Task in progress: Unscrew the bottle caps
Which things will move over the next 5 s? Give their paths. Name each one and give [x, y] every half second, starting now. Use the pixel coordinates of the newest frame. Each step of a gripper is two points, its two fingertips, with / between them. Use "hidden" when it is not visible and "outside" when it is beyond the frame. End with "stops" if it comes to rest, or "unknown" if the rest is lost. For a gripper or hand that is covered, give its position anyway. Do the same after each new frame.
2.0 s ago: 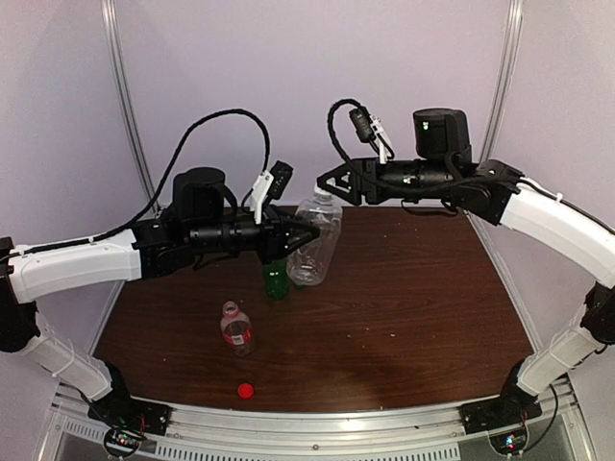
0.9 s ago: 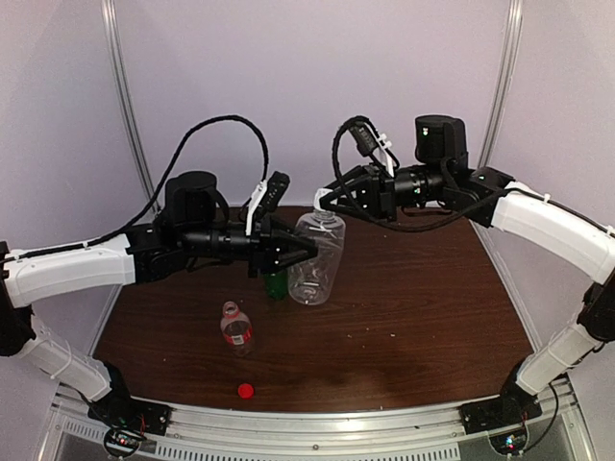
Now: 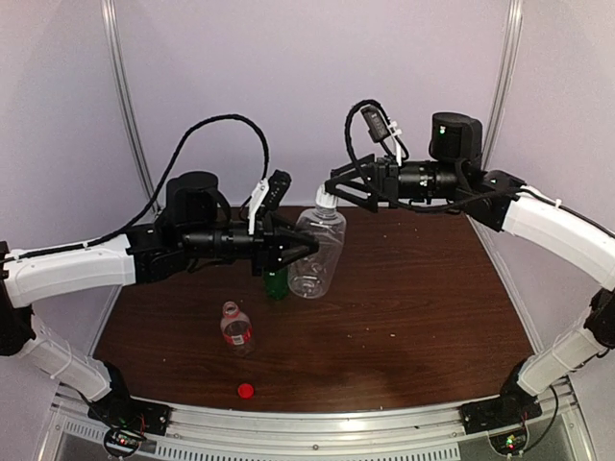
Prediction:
robot's left gripper: [313, 238]/[317, 247] [313, 232]/[318, 239] [312, 231]/[318, 239] [312, 230]/[317, 238] [314, 252]/[316, 261] [314, 245]/[316, 254] [310, 232]/[315, 240] [309, 229]/[315, 237] [309, 229]/[315, 236] [314, 240]/[316, 250] [315, 252]/[315, 262]
robot's right gripper: [326, 186]/[332, 177] [318, 181]/[337, 177] [319, 187]/[327, 185] [319, 187]/[324, 184] [322, 209]/[318, 203] [320, 197]/[320, 187] [314, 179]/[332, 173] [313, 188]/[331, 184] [316, 189]/[324, 186] [323, 202]/[321, 194] [328, 216]/[318, 201]

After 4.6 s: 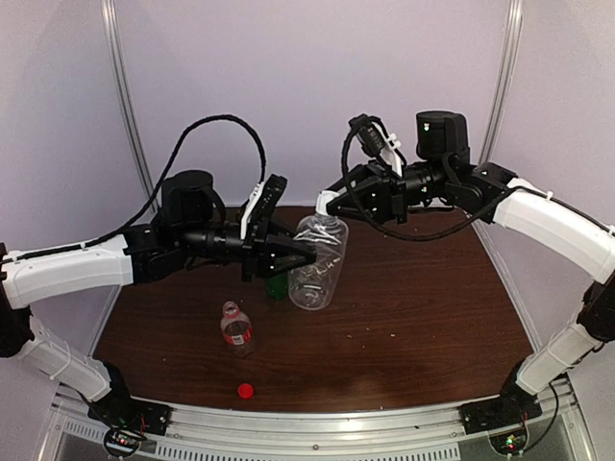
clear plastic bottle: [317, 261] [318, 257] [319, 251] [317, 246] [316, 245] [316, 247] [318, 258] [320, 267] [320, 259] [317, 248] [315, 246]
robot's left gripper: [315, 248]/[315, 258] [315, 248]/[315, 259] [315, 236]/[319, 245] [313, 233]/[319, 241] [312, 232]/[318, 240] [312, 235]/[318, 243] [316, 248]/[318, 257] [317, 255]/[317, 265] [316, 247]/[318, 257] [313, 234]/[317, 242] [311, 233]/[316, 240]
robot's right gripper: [327, 210]/[321, 201] [327, 210]/[319, 194] [323, 179]/[338, 171] [318, 188]/[339, 184] [321, 189]/[330, 187] [319, 194]/[326, 191] [325, 207]/[324, 200] [327, 215]/[322, 204] [334, 192]/[336, 180] [321, 180]/[342, 176] [317, 190]/[329, 187]

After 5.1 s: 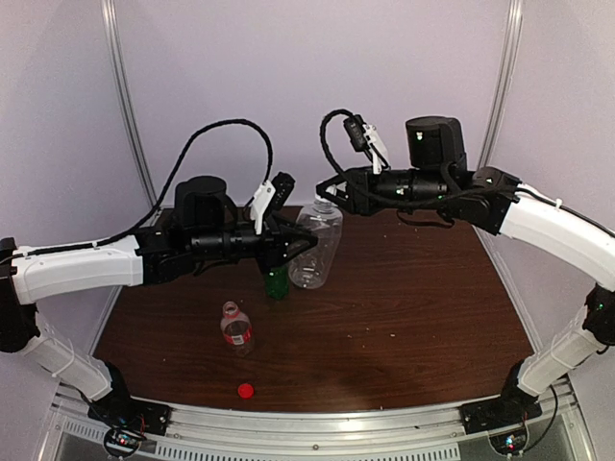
clear plastic bottle: [314, 245] [313, 250] [312, 260] [313, 262] [313, 255] [312, 250] [310, 245] [309, 252] [310, 259] [311, 257] [309, 249]
white bottle cap: [326, 193] [322, 197] [320, 205] [322, 206] [324, 202] [322, 197] [320, 193] [319, 197] [320, 204] [321, 203] [319, 196]
robot's left gripper: [310, 233]/[316, 241] [309, 233]/[313, 241] [307, 253]/[309, 262] [308, 251]/[310, 261] [309, 244]/[312, 252] [305, 234]/[310, 242] [304, 233]/[309, 241] [304, 235]/[309, 244] [305, 251]/[307, 261] [307, 246]/[310, 255] [304, 237]/[309, 245]
robot's right gripper: [319, 190]/[327, 188] [316, 191]/[322, 186] [317, 212]/[315, 205] [317, 214]/[314, 201] [326, 178]/[335, 169] [311, 184]/[333, 181] [310, 189]/[321, 187] [312, 195]/[316, 189] [317, 213]/[311, 203] [325, 204]/[322, 188] [313, 182]/[333, 175]

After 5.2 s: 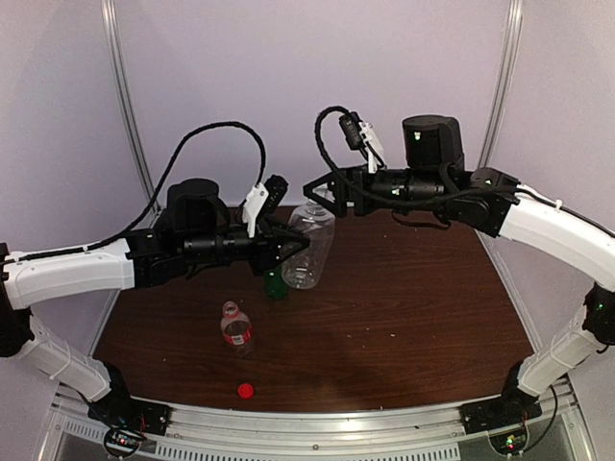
clear plastic bottle: [307, 245] [307, 244] [307, 248] [309, 255] [311, 255] [313, 251] [312, 248] [311, 247] [313, 254] [314, 261] [314, 252]
robot's left gripper: [302, 234]/[308, 242] [301, 233]/[307, 241] [303, 235]/[308, 243] [304, 248]/[306, 257] [306, 243]/[309, 253] [307, 241]/[311, 249] [307, 236]/[311, 244] [306, 234]/[310, 242] [308, 245]/[310, 254] [309, 250]/[311, 259] [307, 241]/[311, 249]
robot's right gripper: [306, 189]/[329, 184] [310, 192]/[319, 190] [312, 195]/[317, 189] [318, 208]/[314, 200] [322, 209]/[319, 194] [320, 183]/[333, 173] [305, 191]/[325, 185] [307, 191]/[317, 188] [310, 206]/[310, 197] [315, 214]/[310, 201] [320, 195]/[325, 181]

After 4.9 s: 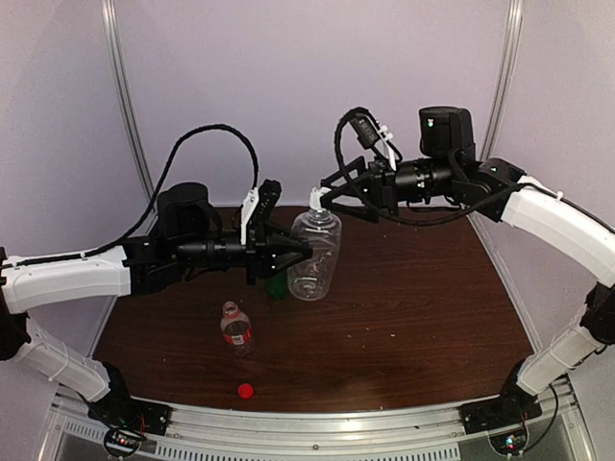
clear plastic bottle: [314, 254] [310, 246] [309, 244] [310, 244] [310, 250] [311, 255] [311, 254] [309, 247] stops
white bottle cap: [320, 199] [318, 192] [317, 192] [318, 193] [320, 196] [322, 199] [322, 197] [320, 191] [319, 189] [318, 187] [332, 181]
robot's left gripper: [308, 243]/[311, 252] [305, 235]/[310, 243] [303, 233]/[308, 240] [303, 234]/[308, 242] [306, 248]/[307, 258] [306, 249]/[307, 259] [305, 243]/[307, 252] [301, 232]/[306, 241] [299, 229]/[304, 237] [299, 228]/[304, 236] [302, 238]/[305, 247]
robot's right gripper: [321, 202]/[322, 187] [302, 182]/[326, 175] [307, 191]/[317, 188] [307, 195]/[314, 190] [320, 210]/[316, 201] [320, 210]/[315, 199] [327, 207]/[322, 190] [319, 174]/[338, 168] [304, 187]/[324, 184] [307, 186]/[316, 183] [328, 182]/[331, 176]

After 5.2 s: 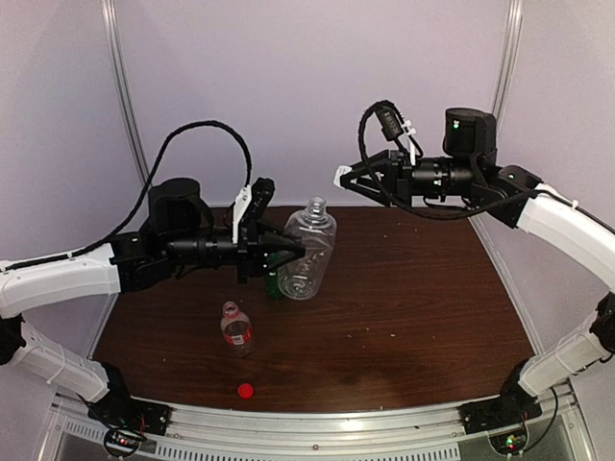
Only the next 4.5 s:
clear plastic bottle: [307, 252] [295, 246] [289, 241] [291, 242] [291, 243] [294, 245] [302, 255] [309, 264] [311, 267] [314, 265]
white bottle cap: [344, 177] [362, 235] [370, 290] [364, 306] [360, 310] stops
robot's left gripper: [300, 241]/[303, 251] [284, 234]/[288, 244] [282, 231]/[287, 240] [283, 232]/[287, 241] [284, 233]/[288, 242] [286, 236]/[291, 245] [295, 245]/[299, 254] [304, 255]/[307, 264] stops
robot's right gripper: [342, 180]/[344, 175] [361, 256]/[369, 252] [363, 291]/[371, 287] [358, 310]/[367, 306] [354, 312]/[366, 307] [351, 274]/[372, 264] [345, 206]/[357, 190] [315, 224]/[324, 210] [312, 231]/[316, 224] [313, 228]/[317, 222]

